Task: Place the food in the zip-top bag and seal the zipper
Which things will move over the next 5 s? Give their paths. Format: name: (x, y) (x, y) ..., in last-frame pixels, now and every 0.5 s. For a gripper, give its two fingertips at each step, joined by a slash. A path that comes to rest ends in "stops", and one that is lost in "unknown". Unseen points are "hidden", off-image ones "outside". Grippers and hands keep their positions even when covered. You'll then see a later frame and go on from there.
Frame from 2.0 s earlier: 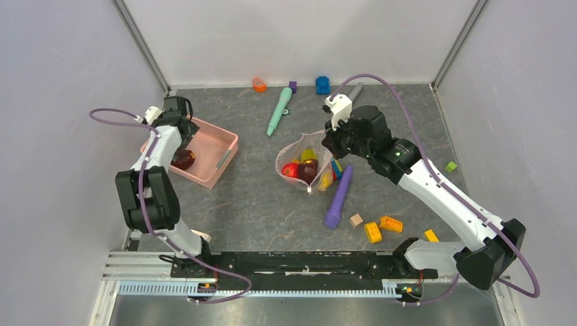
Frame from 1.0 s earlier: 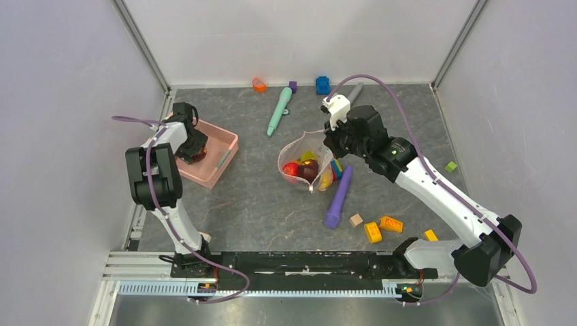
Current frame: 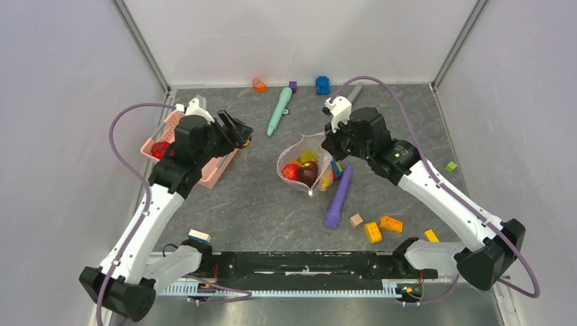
clear zip-top bag: (305, 163) (305, 163) (305, 163) (306, 164) (306, 165) (306, 166) (305, 167) (301, 166) (293, 163) (303, 162) (301, 161)
dark red apple: (239, 139) (278, 140) (298, 151) (304, 157) (302, 167) (294, 174) (291, 176) (291, 179) (293, 183) (296, 170) (297, 172)
small red fruit: (290, 171) (290, 172) (290, 172) (290, 173) hidden hidden hidden hidden (274, 176) (295, 153) (295, 154)
dark purple plum: (307, 173) (307, 174) (307, 175) (307, 177) (307, 177) (307, 174) (307, 174) (305, 173) (301, 171) (309, 155) (311, 156)
yellow-orange fruit: (325, 178) (325, 178) (325, 178) (325, 179) (325, 179) (326, 179) (326, 179) (318, 184) (296, 198) (319, 177) (321, 175)
left gripper: (250, 131)/(240, 148) (290, 149)/(277, 162) (307, 158)/(301, 169) (312, 157)/(307, 170) (313, 159)/(307, 174) (292, 158)/(285, 177) (277, 165)/(275, 179) (277, 164)/(276, 168) (278, 146)/(278, 150) (283, 138)/(287, 165) (259, 129)/(270, 161)

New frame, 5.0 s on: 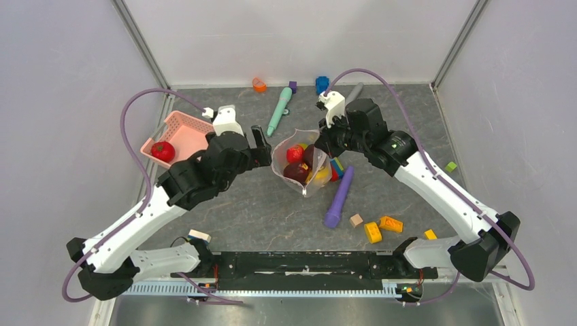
red tomato: (162, 151) hidden hidden hidden (164, 152) (166, 153) (180, 159) (191, 161) (199, 159) (206, 157) (204, 138)
left gripper: (259, 129)/(270, 161) (227, 120)/(233, 147) (208, 127)/(200, 144) (191, 131)/(172, 142) (185, 126)/(162, 137) (184, 128)/(162, 139) (193, 134)/(174, 152) (202, 139)/(181, 159) (211, 145)/(186, 166) (217, 148)/(195, 167) (213, 128)/(195, 148)
right gripper: (316, 143)/(317, 146) (316, 143)/(318, 146) (316, 143)/(318, 145) (318, 142)/(319, 145) (320, 141)/(322, 144) (324, 139)/(326, 141) (326, 138)/(328, 141) (328, 139)/(329, 142) stops

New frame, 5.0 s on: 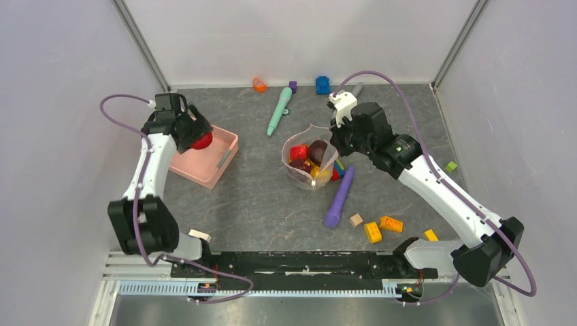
clear zip-top bag: (309, 158) (309, 158) (309, 158) (310, 160) (312, 160) (311, 161) (307, 161) (303, 160) (303, 160) (301, 168) (297, 187)
dark red apple: (300, 166) (300, 166) (300, 166) (301, 166) (302, 166) (301, 166) (299, 165) hidden hidden hidden (300, 192)
red tomato: (201, 139) (266, 122) (316, 139) (314, 144) (312, 169) (311, 177) (308, 176) (307, 178) (304, 179) (296, 185) (283, 199)
dark purple plum: (318, 151) (318, 151) (318, 151) hidden hidden (320, 154) (317, 157) (317, 159) (316, 162) (312, 175) (306, 200)
yellow-orange fruit: (320, 172) (320, 172) (320, 172) (321, 172) (326, 173) (328, 174) (326, 175) (326, 177) (319, 184) (302, 200) (280, 224)
left gripper: (210, 129)/(192, 149) (278, 119)/(264, 138) (325, 142)/(314, 157) (325, 143)/(317, 162) (325, 146)/(317, 166) (300, 149)/(296, 173) (299, 172)/(294, 195) (318, 181)/(310, 206) (304, 177)/(302, 185) (295, 173)/(295, 178) (291, 169)/(291, 173)
right gripper: (331, 140)/(333, 142) (331, 140)/(333, 142) (331, 140)/(333, 143) (331, 142)/(333, 144) (331, 142)/(333, 145) (329, 144)/(331, 146) (322, 141)/(323, 143) (313, 135)/(315, 138) (314, 141)/(317, 145) (319, 144)/(327, 155) (330, 142)/(342, 161)

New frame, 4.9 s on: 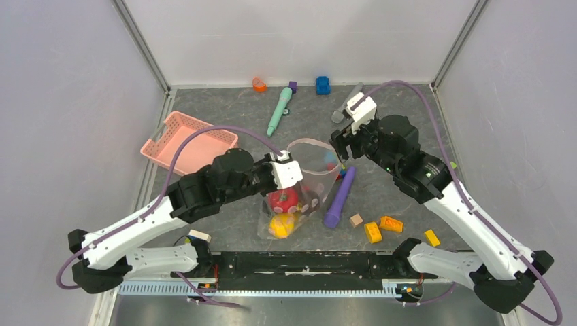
clear zip-top bag: (297, 187) (299, 186) (299, 185) (308, 180) (318, 174) (322, 172) (322, 172) (323, 173) (322, 173) (323, 174) (324, 177)
dark red apple: (300, 192) (300, 192) (302, 187) (313, 178) (323, 169) (328, 165) stops
red tomato: (283, 200) (279, 192) (279, 187) (291, 184) (302, 180) (307, 178) (307, 178) (308, 180) stops
small red fruit: hidden (311, 191) (314, 186) (324, 181) (335, 176) (340, 174) (340, 174) (340, 175) (340, 175) hidden hidden
dark purple plum: (307, 200) (303, 203) (303, 198) (314, 194) (326, 189) (331, 187) stops
yellow-orange fruit: (281, 225) (274, 214) (278, 210) (290, 205) (303, 200) (308, 198) (308, 198) (308, 200) stops
yellow-green star fruit: hidden (289, 215) (290, 211) (302, 206) (314, 202) (319, 200) stops
purple toy microphone: (339, 196) (339, 196) (339, 196) (344, 199) (349, 201) stops
left gripper: (291, 169)/(291, 173) (290, 168)/(290, 172) (291, 164)/(291, 168) (285, 162)/(291, 174) (279, 161)/(291, 181) (281, 157)/(294, 176) (289, 157)/(296, 168) (294, 162)/(296, 166) (294, 164)/(295, 167) stops
right gripper: (332, 140)/(343, 159) (314, 158)/(335, 175) (328, 146)/(341, 168) (336, 145)/(348, 166) (344, 144)/(356, 165) (347, 143)/(359, 165) (347, 143)/(359, 165) (347, 144)/(359, 166) (335, 149)/(350, 172) (332, 126)/(346, 177) (292, 145)/(299, 178)

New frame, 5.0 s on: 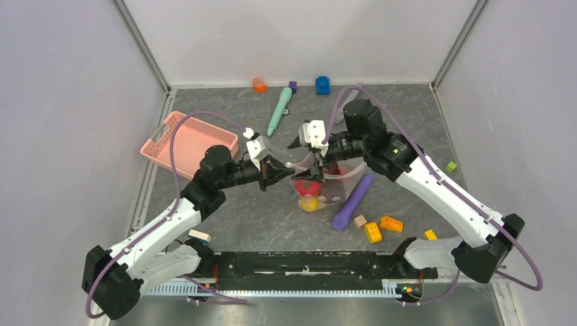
clear zip-top bag: (325, 177) (325, 178) (324, 179) (314, 181) (304, 182) (299, 179) (292, 177) (286, 175) (283, 174) stops
dark red apple: (328, 168) (328, 168) (327, 168) (319, 172) (309, 176) (301, 177) (295, 174) (290, 172) (287, 172) stops
red tomato: (308, 185) (308, 186) (307, 186) (300, 185) (289, 183) (280, 179) (274, 176) (268, 174) (266, 174) (263, 175) (260, 175)
small red fruit: hidden hidden hidden hidden (323, 182) (321, 186) (315, 185) (311, 183) (308, 181) (306, 179) (304, 177)
dark purple plum: (333, 191) (333, 191) (332, 191) (324, 190) (312, 191) (302, 189) (295, 188) (290, 187) (288, 186) (286, 185) (284, 184)
yellow-orange fruit: (309, 204) (309, 204) (310, 204) (302, 205) (290, 204) (282, 200) (276, 198) (271, 197) stops
yellow-green star fruit: (320, 204) (320, 204) (320, 204) (313, 205) (302, 205) (294, 204) (293, 202) (295, 201) stops
left gripper: (294, 168)/(294, 172) (294, 169)/(294, 173) (293, 169)/(293, 173) (286, 165)/(286, 169) (276, 160)/(276, 163) (267, 155)/(267, 158) (260, 151)/(260, 154) (252, 148)/(252, 152) (246, 148)/(246, 151) (241, 148)/(241, 151) (237, 148)/(237, 151)
right gripper: (288, 147)/(294, 178) (288, 157)/(292, 170) (286, 164)/(288, 168) (286, 162)/(288, 165) (290, 160)/(291, 163) (293, 158)/(294, 160) (297, 156)/(298, 159) (301, 156)/(302, 159) (305, 156)/(306, 159) stops

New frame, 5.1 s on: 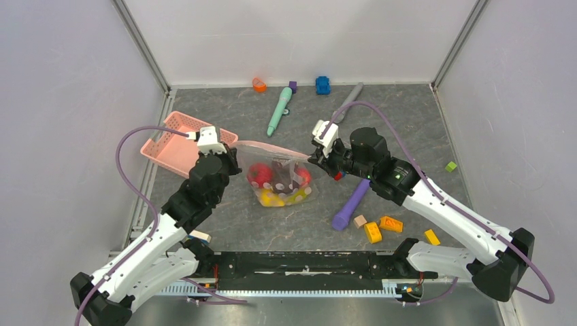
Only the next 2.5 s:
left gripper: (235, 148)/(235, 151) (235, 147)/(235, 151) (239, 145)/(244, 153) (229, 143)/(247, 157) (202, 148)/(226, 162) (197, 151)/(214, 175)
right gripper: (308, 159)/(309, 161) (310, 159)/(311, 161) (314, 156)/(316, 159) (318, 151)/(324, 161) (335, 147)/(344, 168) (372, 141)/(371, 167)

